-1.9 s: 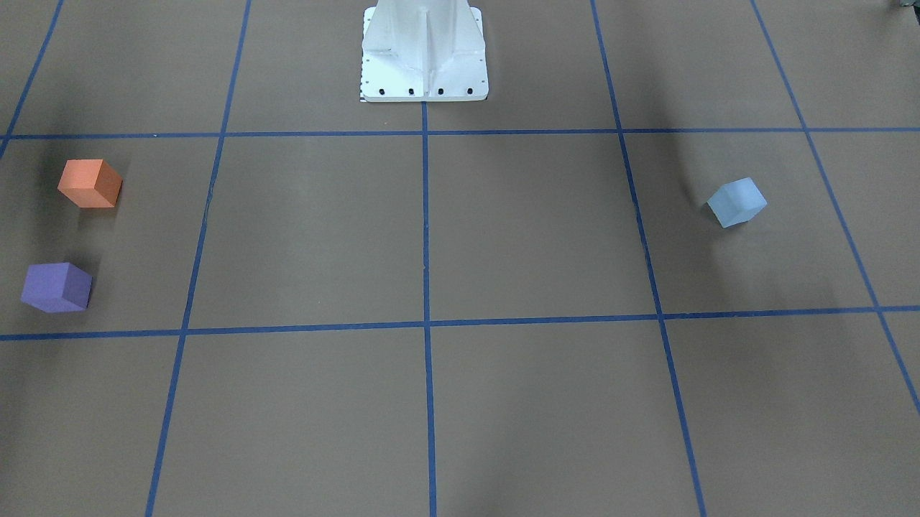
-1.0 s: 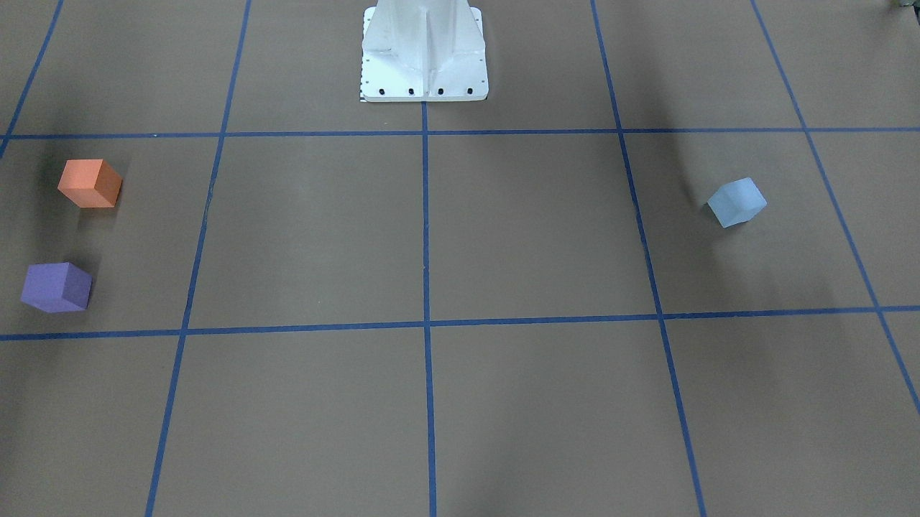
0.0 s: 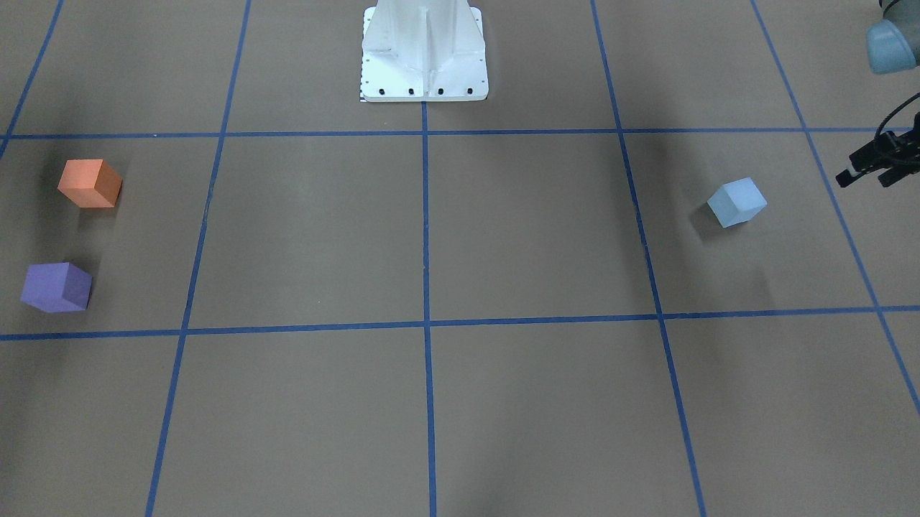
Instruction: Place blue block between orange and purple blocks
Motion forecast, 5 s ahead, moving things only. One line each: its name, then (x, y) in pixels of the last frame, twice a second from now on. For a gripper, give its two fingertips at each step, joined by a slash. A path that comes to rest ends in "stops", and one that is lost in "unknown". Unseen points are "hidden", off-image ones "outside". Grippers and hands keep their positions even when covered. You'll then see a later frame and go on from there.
light blue block: (736, 203) (736, 203) (736, 203) (736, 203) (736, 203) (736, 203) (692, 210) (576, 212) (419, 191) (360, 219) (352, 225)
robot's left gripper: (882, 184)/(842, 183) (795, 189)/(757, 199) (766, 189)/(728, 200) (762, 191)/(722, 203) (757, 194)/(718, 205) (752, 200)/(713, 211) (724, 210)/(698, 216) (573, 208)/(543, 209) (435, 194)/(404, 191) (374, 225)/(344, 223) (371, 229)/(336, 228)

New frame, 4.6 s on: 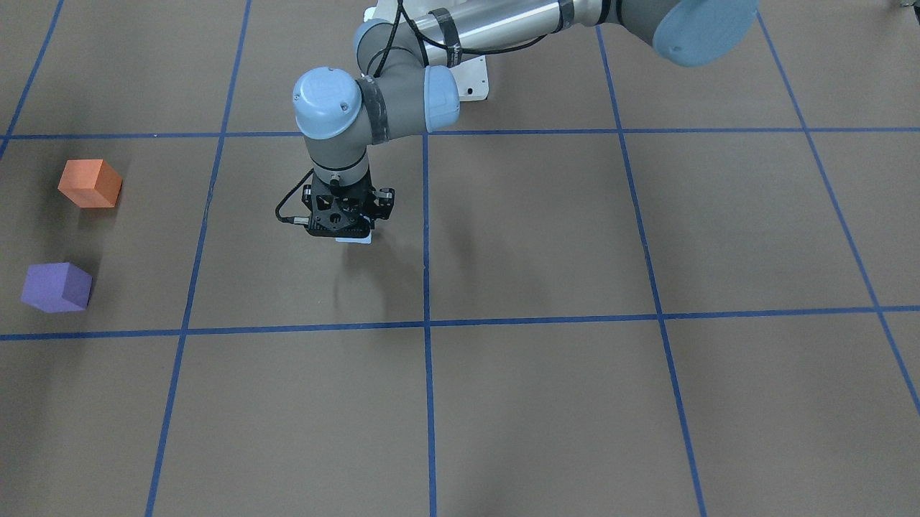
light blue block: (354, 223) (352, 226) (351, 229) (349, 231) (349, 231) (349, 231) (349, 231) (349, 231) (292, 228) (186, 223) (80, 218)
robot's left gripper: (372, 226)/(342, 224) (372, 228)/(333, 228) (379, 218)/(325, 216) (503, 190)/(447, 184) (576, 196)/(520, 190) stops
robot's right gripper: outside outside (31, 233)/outside (180, 222)/(126, 237) (328, 198)/(278, 208) (365, 209)/(316, 215) (369, 233)/(320, 239) (372, 240)/(332, 246) (337, 235)/(306, 238) (193, 231)/(157, 233) (89, 228)/(53, 229)

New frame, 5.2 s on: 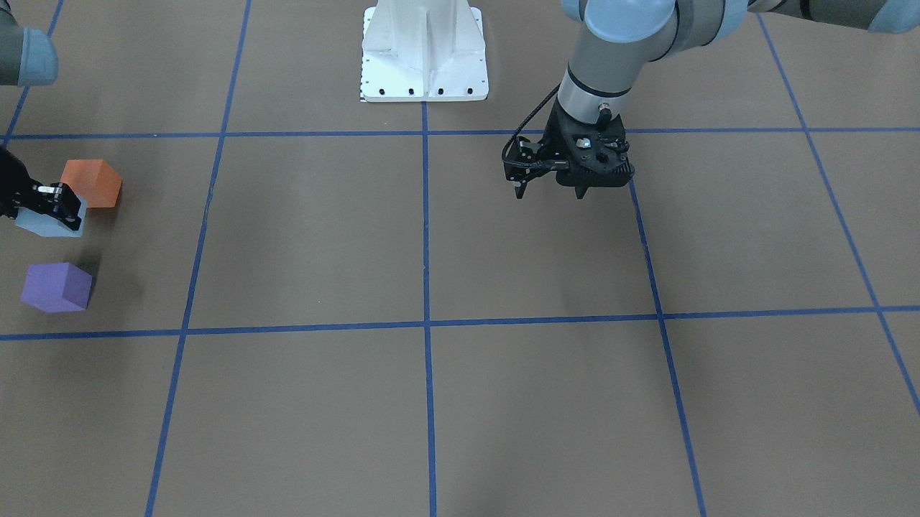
light blue block: (50, 214) (54, 222) (58, 231) (62, 237) (70, 235) (76, 234) stops
robot's left gripper: (576, 196)/(521, 196) (575, 197)/(520, 197) (573, 198)/(519, 198) (572, 197)/(517, 197) (572, 197)/(518, 197) (572, 197)/(517, 197) (570, 195)/(516, 195) (589, 193)/(534, 192) (719, 209)/(660, 203) (917, 202)/(852, 191) outside/(918, 177)
robot's right gripper: (76, 226)/(40, 226) (69, 234)/(34, 232) (71, 251)/(38, 250) (84, 250)/(51, 249) (96, 248)/(63, 248) (102, 246)/(53, 246) (95, 239)/(41, 241) (37, 222)/outside outside outside outside

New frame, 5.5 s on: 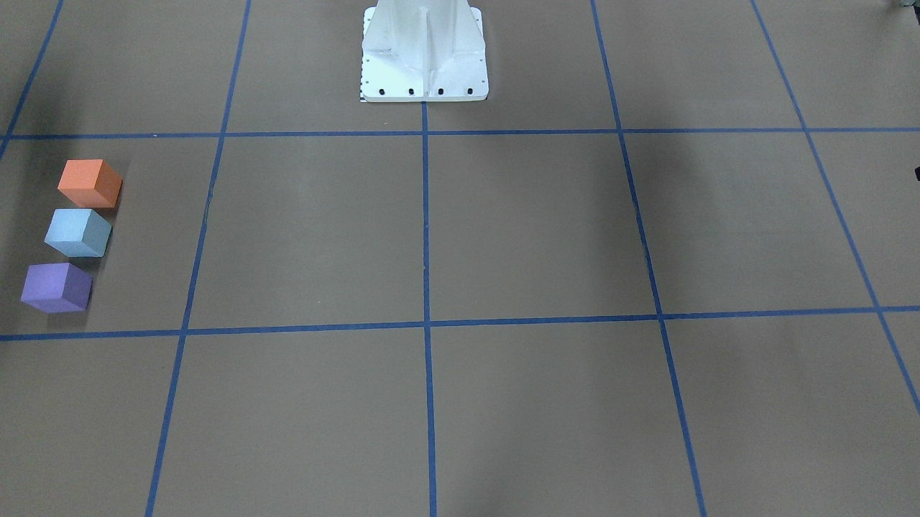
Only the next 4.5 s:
robot's left gripper: outside outside outside/(919, 172) outside/(916, 165) stops

